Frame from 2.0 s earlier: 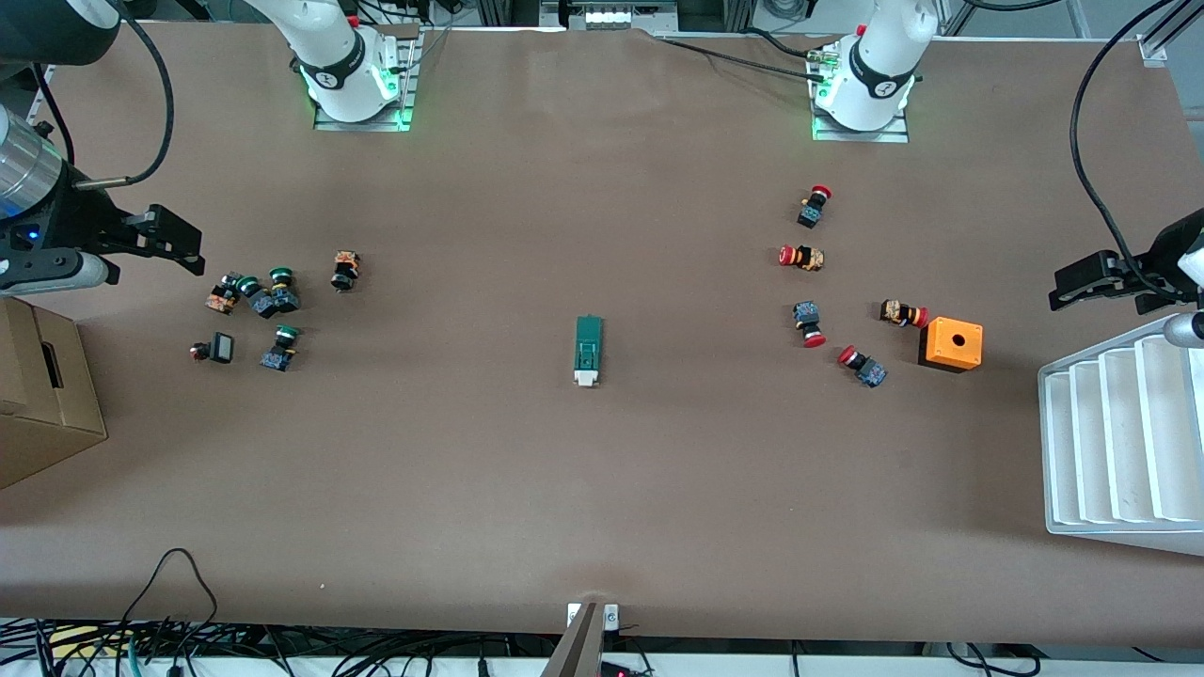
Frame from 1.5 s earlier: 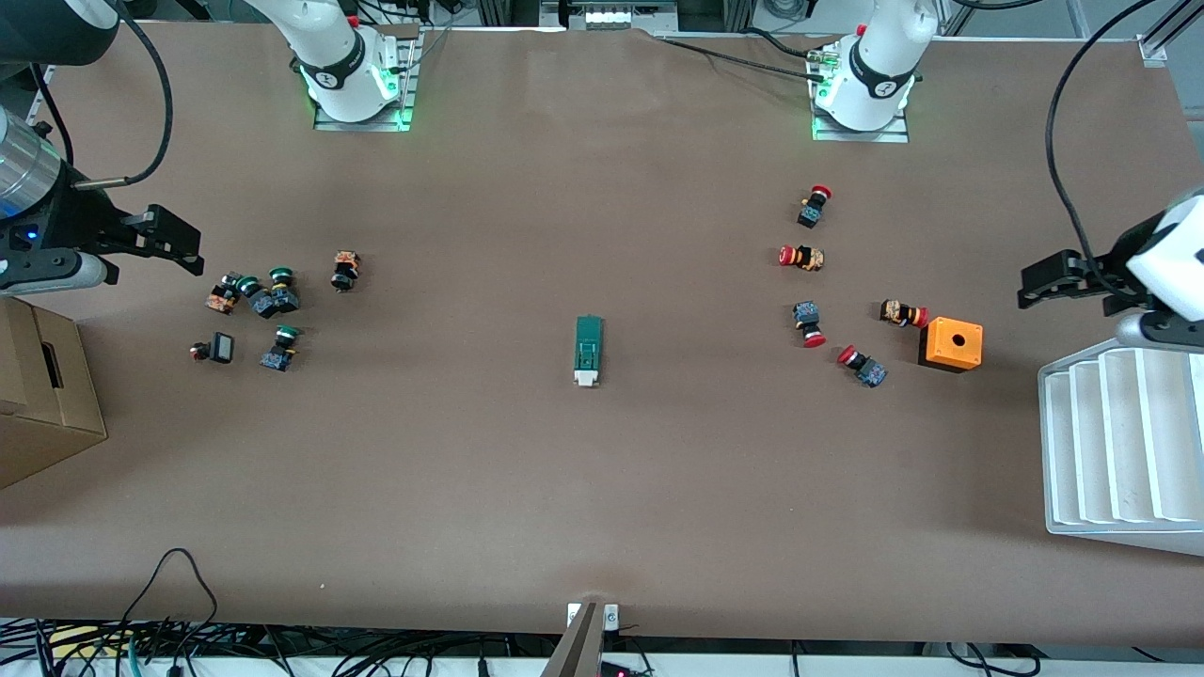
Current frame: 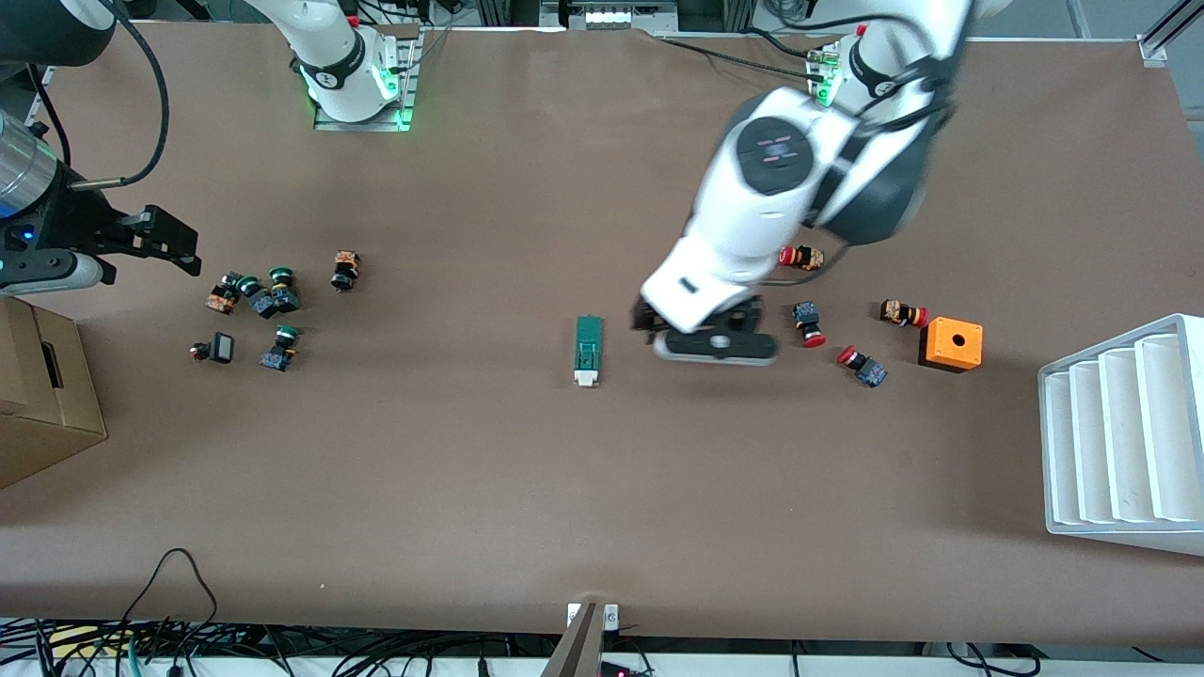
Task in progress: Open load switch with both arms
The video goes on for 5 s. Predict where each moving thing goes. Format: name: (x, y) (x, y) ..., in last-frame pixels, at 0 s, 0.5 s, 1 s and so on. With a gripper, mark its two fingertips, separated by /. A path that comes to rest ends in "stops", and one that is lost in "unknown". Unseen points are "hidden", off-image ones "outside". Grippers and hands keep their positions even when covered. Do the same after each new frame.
robot's left gripper: (646, 340)/(710, 343) (581, 361)/(638, 362) (567, 345)/(620, 348) (560, 338)/(613, 341) (558, 331)/(609, 336) (558, 320)/(607, 325) (568, 325)/(615, 330) (565, 322)/(612, 329) (560, 326)/(607, 334) (563, 331)/(610, 339) (569, 337)/(601, 343)
robot's right gripper: (116, 278)/(194, 270) (116, 278)/(194, 270) (116, 278)/(194, 270) (116, 278)/(194, 270) (116, 278)/(194, 270) (114, 276)/(191, 268) (130, 295)/(202, 271) (167, 328)/(232, 323) (277, 383)/(322, 412) (388, 389)/(419, 434) (483, 384)/(503, 434)

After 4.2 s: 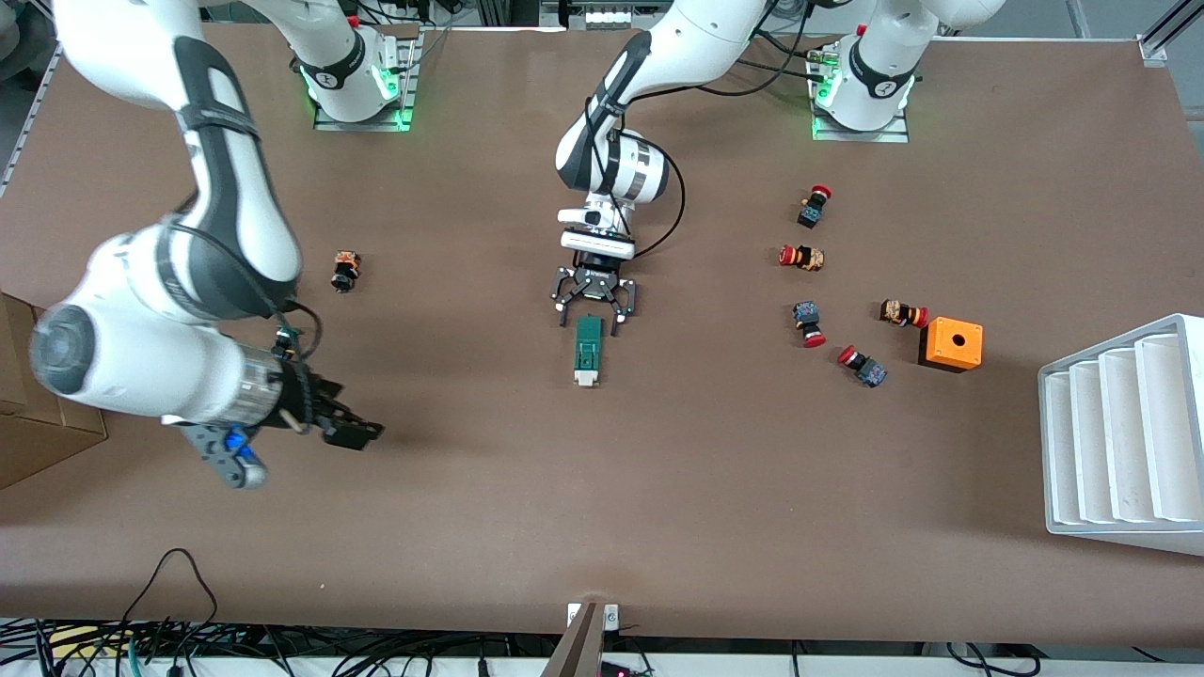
robot's right gripper: (338, 393)/(375, 431) (425, 384)/(451, 433) (517, 385)/(531, 435) (559, 376)/(564, 427) (582, 369)/(585, 412) (585, 367)/(588, 407) (591, 366)/(592, 397) (592, 365)/(593, 388) stops

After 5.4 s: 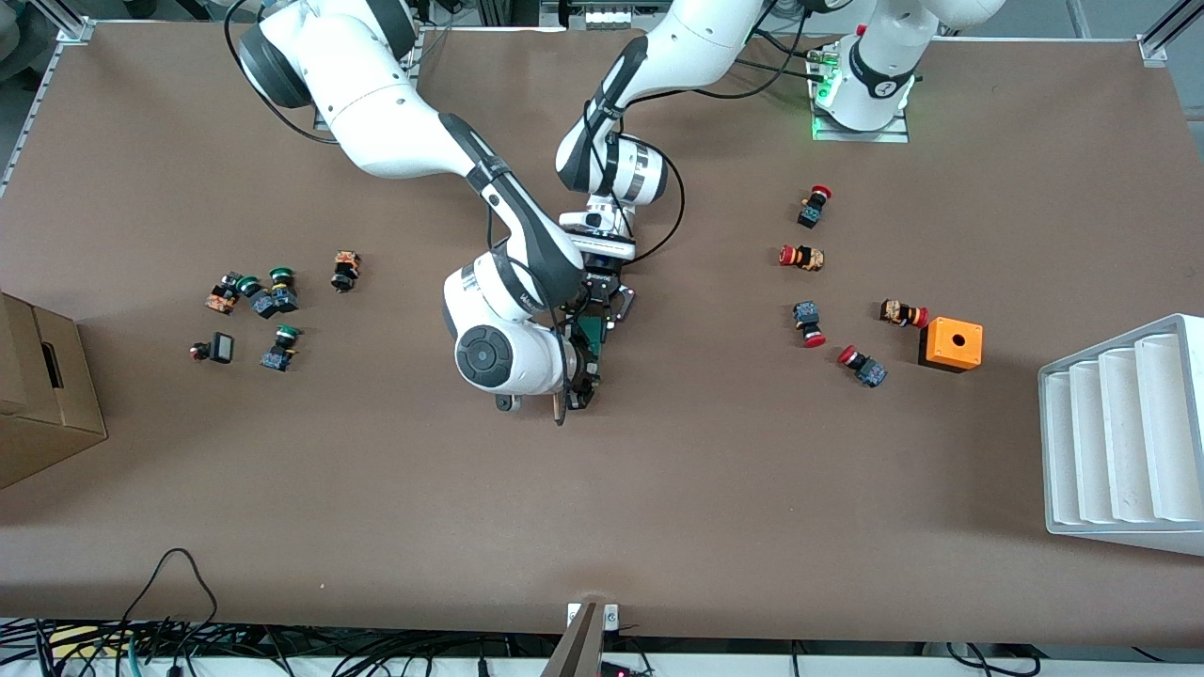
robot's right gripper: (591, 359)/(593, 376) (590, 354)/(592, 372) (588, 353)/(590, 370) (587, 351)/(589, 366) (585, 347)/(587, 362) (585, 341)/(588, 356) (585, 333)/(588, 347) (586, 327)/(589, 341) stops

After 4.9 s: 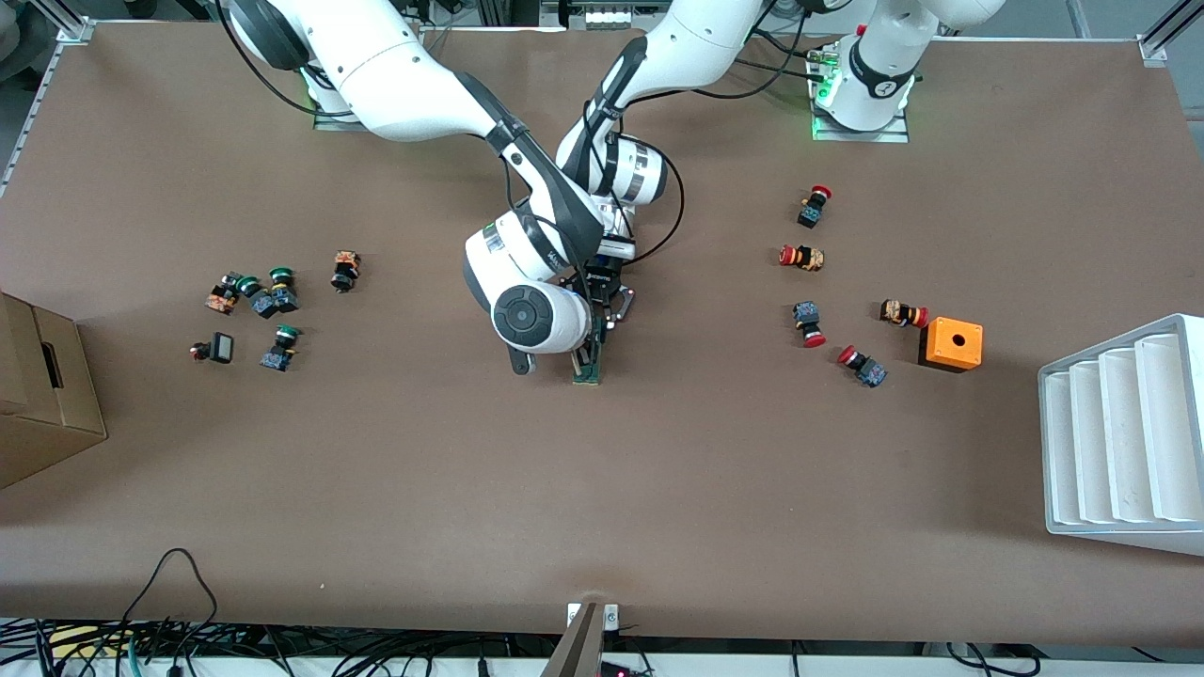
robot's left gripper: (573, 340)/(599, 344) (573, 340)/(599, 344) (573, 340)/(599, 344) (556, 338)/(602, 346) (555, 343)/(602, 352) (551, 343)/(599, 352) (555, 340)/(603, 349) (558, 333)/(608, 343) (576, 334)/(629, 348) (550, 310)/(600, 316) (545, 306)/(596, 313)
robot's right gripper: (588, 319)/(591, 332) (588, 318)/(591, 332) (565, 323)/(574, 356) (423, 335)/(459, 380) (226, 292)/(287, 308) (103, 248)/(179, 239) (102, 257)/(179, 247) stops

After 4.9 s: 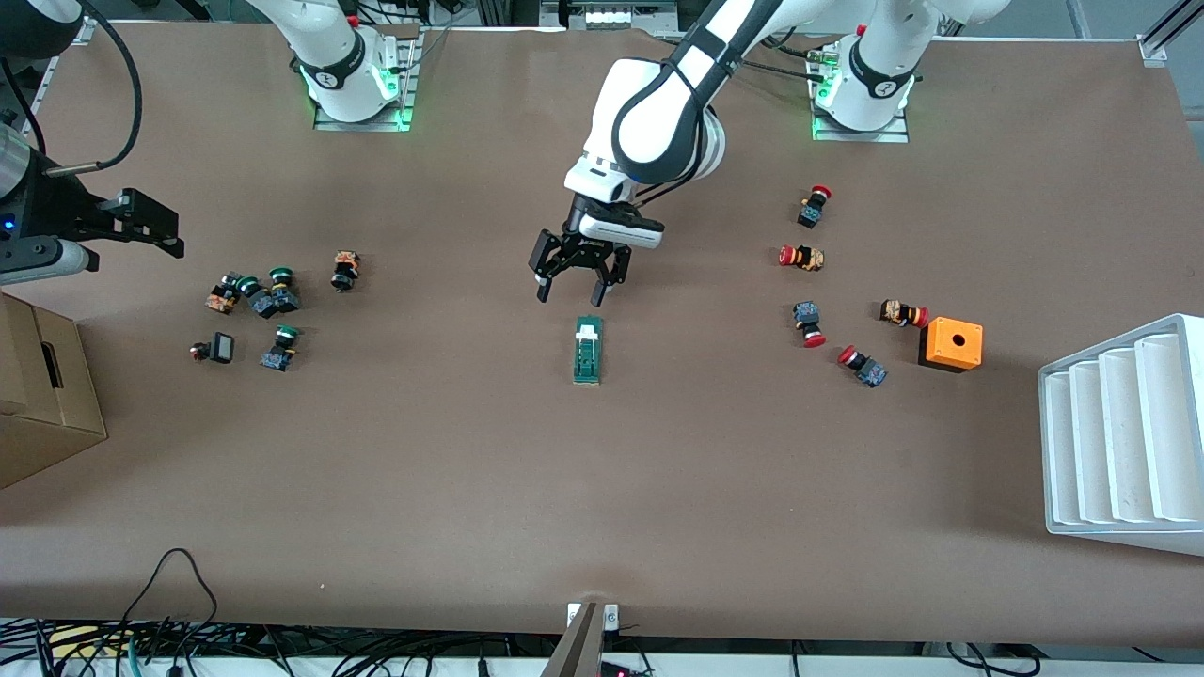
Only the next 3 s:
robot's left gripper: (541, 303)/(591, 307) (558, 324)/(612, 330) (565, 331)/(621, 332) (624, 352)/(685, 349) (720, 327)/(787, 325) (828, 293)/(904, 290) (921, 292)/(999, 295)

